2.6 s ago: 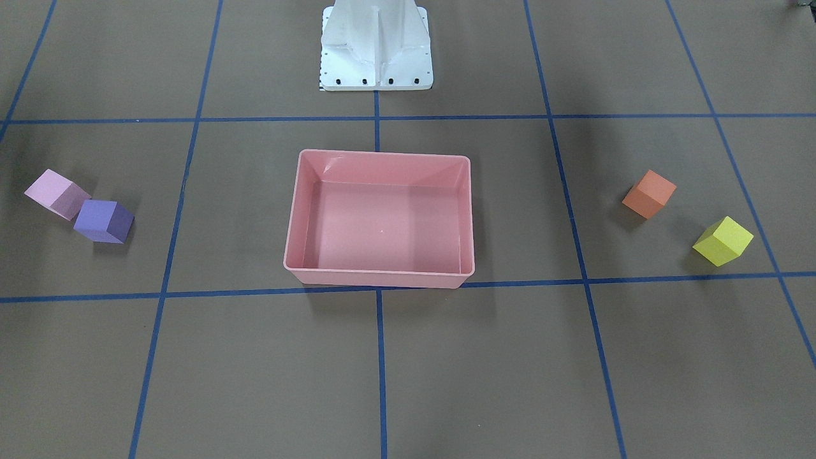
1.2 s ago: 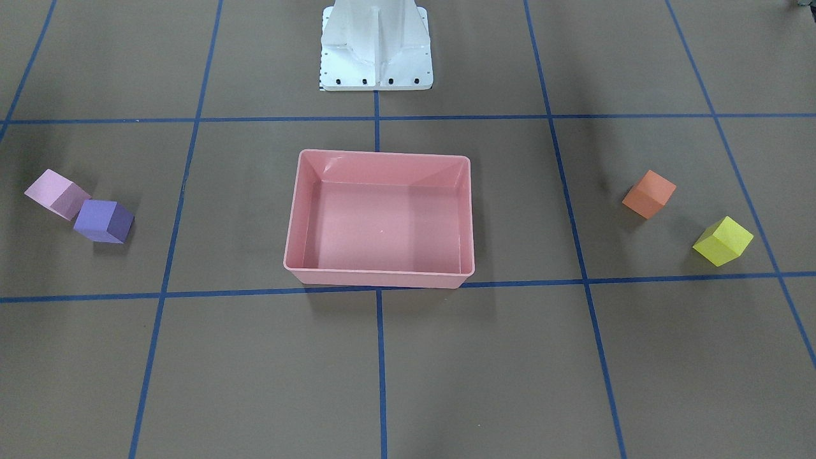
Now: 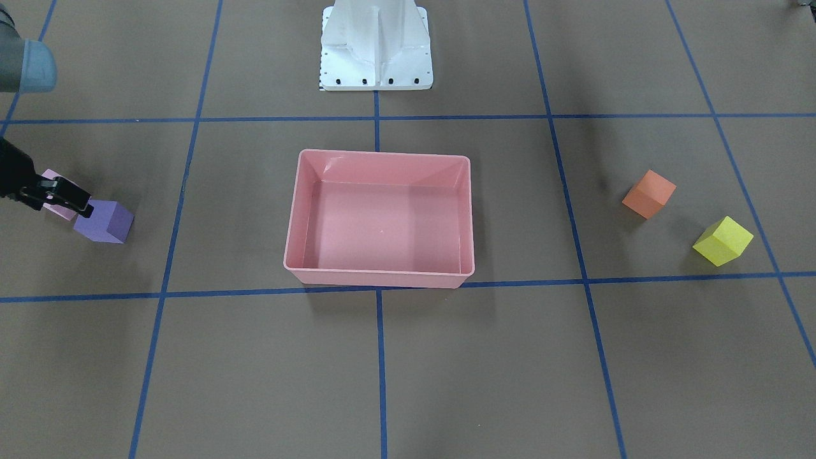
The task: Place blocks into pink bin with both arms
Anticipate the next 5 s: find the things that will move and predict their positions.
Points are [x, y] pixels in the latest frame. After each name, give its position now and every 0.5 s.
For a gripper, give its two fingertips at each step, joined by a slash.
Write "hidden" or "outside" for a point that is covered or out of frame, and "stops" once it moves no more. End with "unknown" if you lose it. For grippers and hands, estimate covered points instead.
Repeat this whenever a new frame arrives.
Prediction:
purple block: [103, 222] [103, 222] [104, 222] [104, 223] [134, 230] [200, 228] [269, 215] [322, 197] [347, 200] [353, 217] [353, 218]
orange block: [649, 194] [649, 194] [649, 194] [649, 194] [649, 194] [649, 194] [649, 194] [649, 194] [649, 194] [649, 194] [617, 185]
robot's left gripper: outside outside outside outside [800, 182]/[756, 176] [731, 191]/[689, 178] [694, 197]/[652, 180] [675, 197]/[634, 179] stops
robot's right gripper: [87, 213]/[40, 207] [111, 217]/[69, 211] [118, 218]/[77, 212] [117, 221]/[84, 216] [141, 222]/[113, 219] [227, 226]/[197, 220] [329, 198]/[301, 192] [357, 189]/[329, 183] [362, 188]/[330, 182] [366, 187]/[323, 180] [332, 211]/[287, 202]

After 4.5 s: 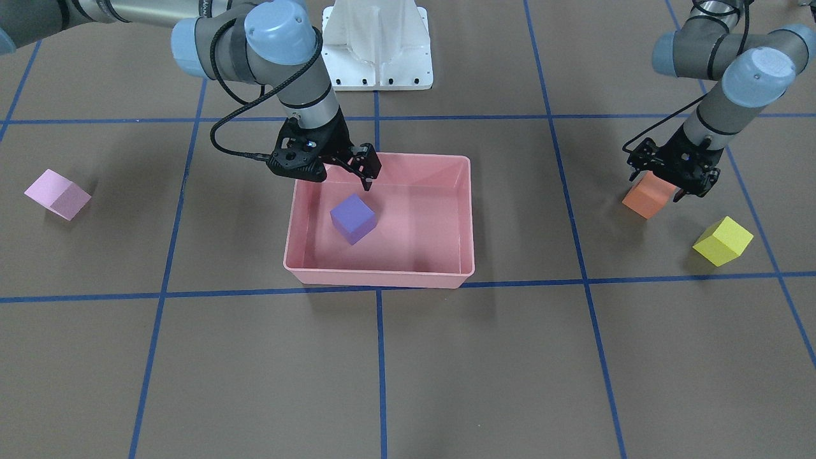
light pink block: [57, 194] [57, 194] [57, 194] [57, 194] [57, 194] [57, 194] [57, 194] [57, 194] [57, 194] [56, 193] [91, 189]
orange block: [649, 194] [614, 184] [579, 174] [544, 165] [487, 164] [432, 165] [428, 169] [426, 172] [425, 174] [421, 182] [417, 191]
robot's left gripper: [675, 200]/[634, 181] [669, 200]/[635, 184] [640, 182]/[613, 170] [562, 162]/[532, 158] [481, 146]/[448, 143] [450, 158]/[417, 157] [445, 166]/[413, 165] [443, 166]/[411, 165] [441, 169]/[410, 169] [448, 168]/[402, 167] [488, 163]/[439, 158]
robot's right gripper: [365, 188]/[322, 180] [325, 214]/[280, 205] [206, 221]/[158, 213] [83, 209]/[32, 203] [46, 199]/outside [45, 207]/[2, 189] [62, 207]/[22, 189] [62, 200]/[23, 183] [70, 195]/[30, 179] [73, 192]/[35, 176] [97, 199]/[71, 190]

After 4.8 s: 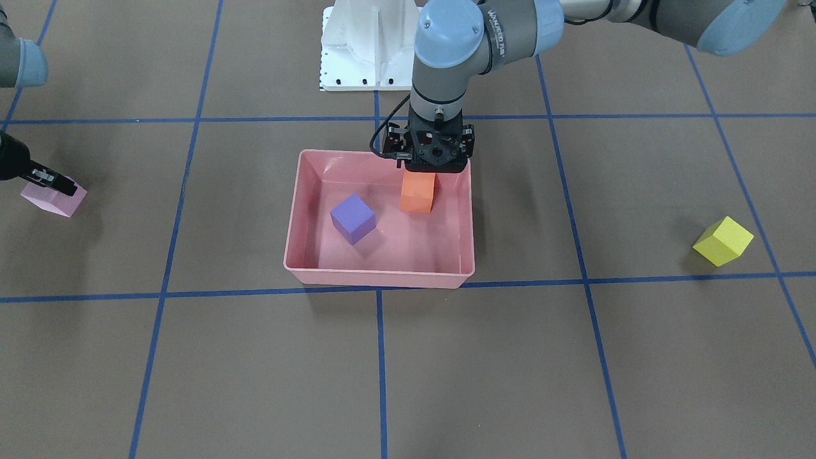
light pink block: [54, 191] [156, 185] [259, 179] [321, 174] [347, 171] [371, 169] [373, 174] [374, 180] stops
yellow block: [723, 241] [723, 241] [723, 241] [723, 241] [723, 241] [723, 241] [723, 241] [723, 241] [717, 241] [707, 242] [605, 226]
robot's left gripper: [460, 165]/[412, 162] [565, 171]/[515, 162] [706, 210]/[650, 196] [800, 257]/[743, 238] [814, 265]/[758, 244] [814, 255]/[761, 234] [786, 253]/[737, 231] [758, 252]/[714, 230] [746, 254]/[704, 232] [724, 255]/[697, 240] [632, 232]/[605, 224]
robot's right gripper: [79, 191]/[52, 181] [151, 221]/[125, 209] [281, 192]/[254, 178] [370, 162]/[344, 148] [383, 163]/[359, 150] [385, 167]/[361, 153] [394, 174]/[355, 153] [371, 179]/[330, 155] [337, 189]/[296, 164] [286, 195]/[245, 170] [212, 216]/[169, 193]

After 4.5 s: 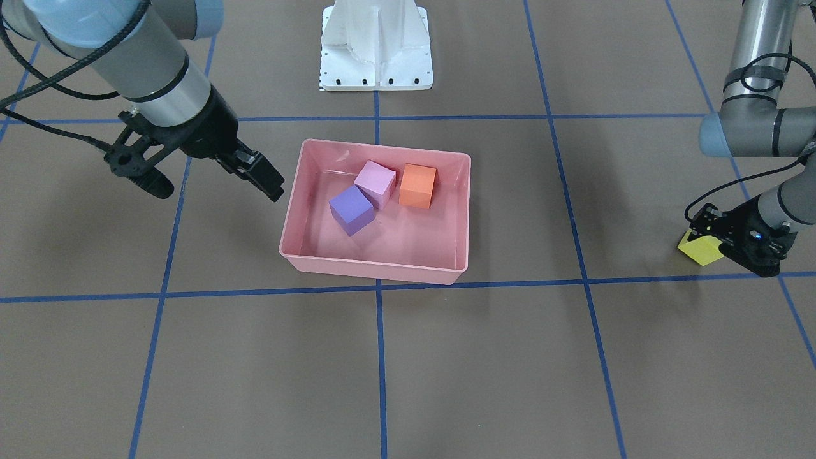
yellow block: [706, 242] [596, 224] [486, 206] [428, 205] [419, 219] [409, 233] [402, 240] stops
robot's left gripper: [719, 254]/[693, 239] [621, 229]/[594, 222] [482, 198]/[452, 194] [435, 207]/[405, 205] [429, 230]/[400, 229] [428, 233]/[397, 231] [437, 222]/[390, 216] [542, 198]/[496, 188] [711, 186]/[661, 171] outside/[797, 170] outside
robot's right gripper: [279, 196]/[238, 171] [207, 218]/[164, 195] [172, 238]/[124, 219] [168, 243]/[120, 224] [168, 243]/[120, 225] [168, 243]/[121, 225] [160, 244]/[112, 225] [79, 234]/[25, 222] outside outside outside

